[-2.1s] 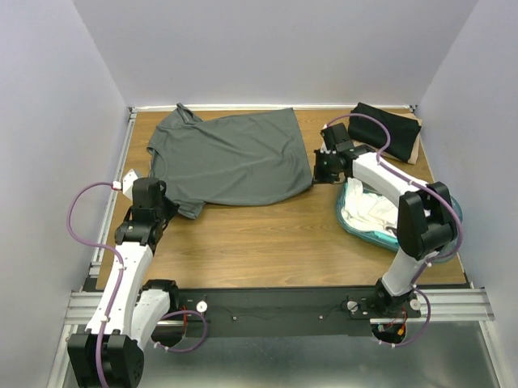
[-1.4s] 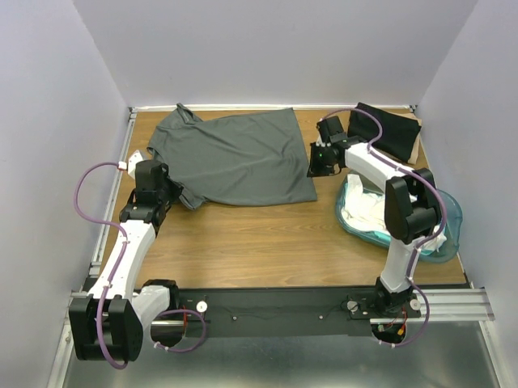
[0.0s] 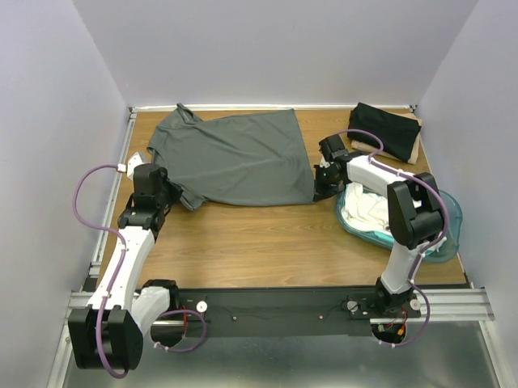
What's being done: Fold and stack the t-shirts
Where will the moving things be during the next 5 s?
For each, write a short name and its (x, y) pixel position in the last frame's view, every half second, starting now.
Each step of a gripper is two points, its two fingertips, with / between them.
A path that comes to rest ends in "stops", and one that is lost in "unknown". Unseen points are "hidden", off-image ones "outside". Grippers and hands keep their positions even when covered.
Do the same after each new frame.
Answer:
robot's left gripper: (178, 186)/(178, 186) (176, 195)/(176, 195) (178, 193)/(178, 193) (179, 170)/(179, 170) (176, 154)/(176, 154) (181, 146)/(181, 146) (184, 135)/(188, 132) (175, 141)/(188, 134) (158, 191)/(171, 183) (154, 194)/(166, 186) (155, 186)/(157, 184)
robot's right gripper: (315, 199)/(315, 199) (317, 202)/(317, 202) (314, 185)/(314, 185) (309, 166)/(309, 166) (309, 156)/(309, 156) (308, 153)/(308, 153) (306, 149)/(309, 150) (304, 161)/(322, 164) (308, 169)/(325, 172) (309, 171)/(320, 173) (312, 172)/(314, 172)

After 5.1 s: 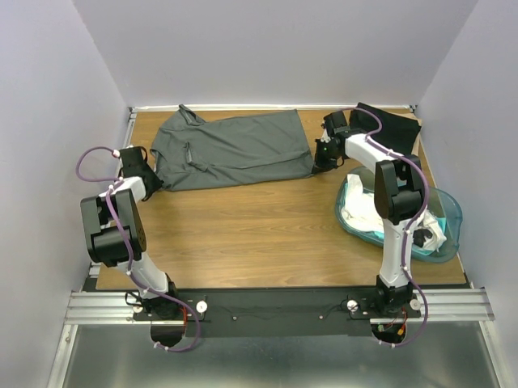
grey t-shirt: (231, 151) (231, 152) (231, 158) (231, 163) (231, 163) (231, 163) (231, 163) (231, 163) (232, 165) (234, 168) (235, 170)
robot's left gripper: (157, 186)/(157, 186) (150, 182)/(150, 182) (145, 196)/(145, 196) (136, 185)/(147, 179) (188, 179)/(198, 174) (201, 181)/(211, 177) (217, 171)/(228, 169) (199, 170)/(211, 167) (166, 194)/(176, 188) (153, 204)/(162, 198) (162, 170)/(173, 165)
robot's right gripper: (313, 172)/(313, 172) (315, 178)/(315, 178) (319, 185)/(319, 185) (313, 177)/(328, 180) (297, 175)/(312, 177) (297, 175)/(311, 177) (297, 179)/(311, 181) (297, 178)/(311, 180) (295, 185)/(309, 187) (298, 191)/(312, 193) (297, 179)/(312, 182)

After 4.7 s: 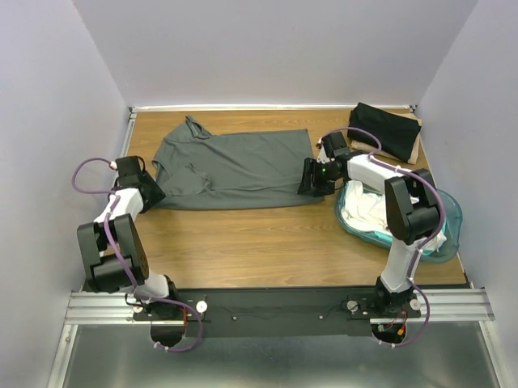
grey t-shirt: (235, 170) (236, 171) (236, 171) (237, 184) (240, 193) stops
robot's left gripper: (151, 204)/(161, 197) (186, 168)/(196, 163) (197, 179)/(206, 175) (193, 193)/(202, 188) (185, 203)/(195, 197) (173, 139)/(183, 134) (177, 129)/(186, 125) (174, 129)/(182, 126) (186, 133)/(193, 130) (190, 134)/(197, 131) (195, 135)/(196, 135)
robot's right gripper: (299, 192)/(314, 195) (292, 167)/(307, 169) (290, 182)/(304, 184) (295, 194)/(309, 197) (300, 208)/(314, 212) (297, 149)/(312, 152) (309, 148)/(321, 151) (311, 152)/(316, 153) stops

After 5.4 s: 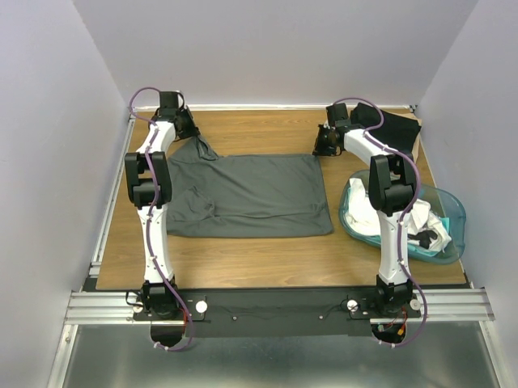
grey t-shirt: (240, 194) (242, 179) (244, 169) (244, 176) (244, 181) stops
robot's left gripper: (198, 132)/(198, 132) (195, 107)/(195, 107) (191, 117)/(191, 117) (189, 134)/(189, 134) (186, 153)/(186, 153) (183, 169)/(184, 168) (169, 169)/(177, 160) (166, 162)/(176, 154) (166, 156)/(176, 149) (167, 154)/(175, 148) (171, 152)/(178, 147)
robot's right gripper: (313, 154)/(313, 154) (316, 133)/(316, 133) (316, 128)/(316, 128) (320, 142)/(320, 142) (321, 152)/(321, 152) (322, 162)/(322, 162) (313, 161)/(329, 163) (312, 156)/(324, 158) (316, 156)/(327, 159) (316, 159)/(323, 161) (317, 159)/(322, 160)

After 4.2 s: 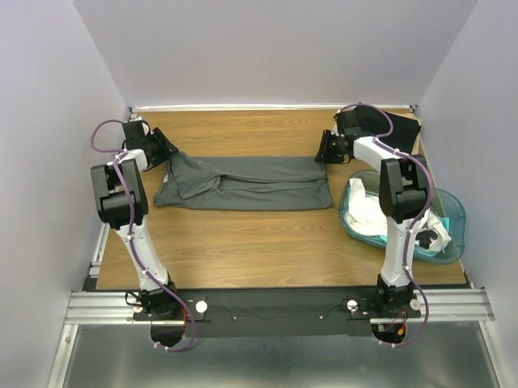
robot's left gripper: (167, 156)/(176, 149) (168, 154)/(175, 149) (173, 151)/(177, 148) (175, 151)/(175, 151) (166, 153)/(166, 153) (162, 159)/(168, 154) (171, 146)/(179, 139) (194, 169)/(202, 163) (194, 154)/(202, 150) (196, 143)/(205, 139) (191, 141)/(201, 137)
robot's right gripper: (316, 159)/(325, 161) (316, 159)/(322, 160) (318, 159)/(321, 160) (320, 160)/(320, 160) (324, 160)/(324, 160) (321, 158)/(327, 160) (307, 148)/(322, 150) (302, 173)/(316, 176) (295, 194)/(309, 196) (289, 209)/(304, 210) (287, 201)/(303, 201)

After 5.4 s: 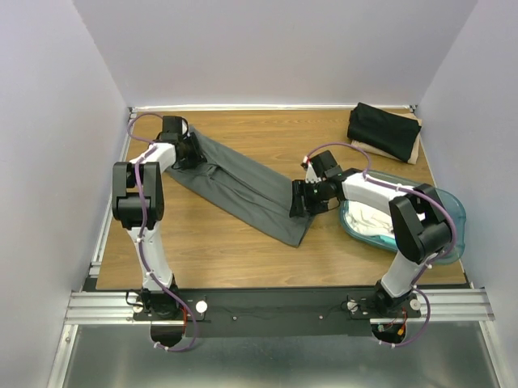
grey t-shirt: (241, 187) (244, 187) (246, 187) (248, 188) (248, 187) (249, 185) (251, 182) stops
robot's left gripper: (197, 164)/(207, 160) (217, 152)/(227, 149) (228, 146)/(237, 143) (242, 139)/(252, 137) (233, 137)/(244, 135) (231, 159)/(242, 157) (237, 151)/(247, 150) (247, 141)/(257, 141) (236, 121)/(247, 121) (214, 211)/(225, 210) (218, 226)/(228, 223)
robot's right gripper: (290, 215)/(306, 215) (282, 225)/(297, 223) (269, 236)/(284, 232) (259, 237)/(274, 232) (257, 239)/(271, 234) (258, 245)/(272, 240) (250, 245)/(263, 239) (245, 244)/(258, 239) (261, 228)/(279, 223) (279, 234)/(292, 232) (286, 239)/(288, 238)

